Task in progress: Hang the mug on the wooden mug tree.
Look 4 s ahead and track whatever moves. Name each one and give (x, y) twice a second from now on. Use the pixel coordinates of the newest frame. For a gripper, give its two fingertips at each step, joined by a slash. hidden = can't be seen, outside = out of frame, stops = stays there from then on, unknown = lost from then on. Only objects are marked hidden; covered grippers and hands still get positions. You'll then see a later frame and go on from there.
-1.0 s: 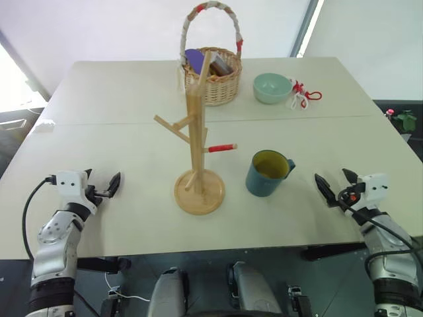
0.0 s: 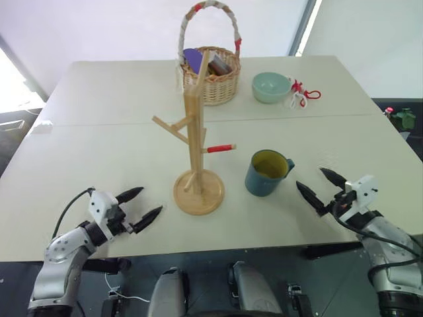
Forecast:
blue mug with yellow interior: (268, 173) (268, 173) (268, 173) (274, 172) (273, 189) (252, 183) (232, 176) (225, 176) (228, 178)
left gripper: (144, 188)/(163, 206) (159, 192)/(174, 217) (163, 194)/(177, 221) (164, 193)/(177, 221) (164, 189)/(177, 215) (163, 182)/(175, 211) (160, 175)/(170, 207) (161, 170)/(171, 203) (156, 168)/(168, 196)
right gripper: (295, 181)/(319, 168) (280, 172)/(303, 158) (276, 168)/(297, 155) (278, 168)/(283, 164) (272, 164)/(275, 160) (247, 155)/(249, 151) (228, 147)/(229, 142) (221, 147)/(222, 143) (239, 142)/(244, 124)

